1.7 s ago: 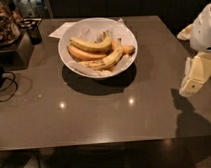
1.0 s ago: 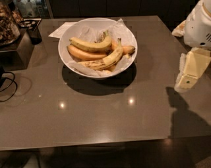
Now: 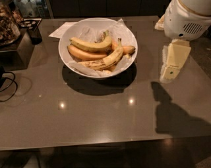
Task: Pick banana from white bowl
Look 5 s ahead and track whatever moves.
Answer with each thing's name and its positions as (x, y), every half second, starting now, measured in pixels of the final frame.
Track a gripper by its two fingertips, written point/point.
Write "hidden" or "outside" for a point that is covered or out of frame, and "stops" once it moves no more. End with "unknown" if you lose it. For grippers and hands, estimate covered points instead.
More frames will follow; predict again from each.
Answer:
white robot gripper with beige fingers: (164, 81)/(156, 28) (153, 76)/(148, 24) (145, 71)/(141, 21) (138, 67)/(133, 24) (134, 67)/(126, 27) (131, 67)/(119, 28) (126, 63)/(114, 33) (121, 59)/(111, 37) (118, 58)/(108, 37) (114, 58)/(104, 38) (111, 59)/(102, 40)

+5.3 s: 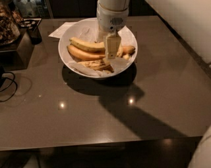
white robot gripper with beige fingers: (110, 60)/(101, 41) (111, 62)/(102, 42) (111, 64)/(103, 44) (113, 66)/(104, 46) (114, 67)/(105, 48) (114, 67)/(106, 48) (113, 69)/(106, 50) (113, 68)/(106, 50) (113, 67)/(106, 50) (113, 68)/(107, 52) (112, 70)/(107, 56)

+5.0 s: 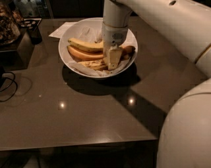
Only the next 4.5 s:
brown-spotted yellow banana: (105, 61) (105, 61) (105, 61) (104, 60) (103, 58) (100, 52) (98, 47) (97, 48) (96, 49) (95, 51)
white robot gripper with beige fingers: (112, 70)/(107, 56) (112, 70)/(107, 57) (111, 70)/(107, 57) (111, 69)/(108, 57) (112, 67)/(109, 54) (111, 62)/(108, 49) (110, 57)/(106, 44) (109, 58)/(105, 45) (108, 61)/(105, 46) (107, 64)/(104, 47)

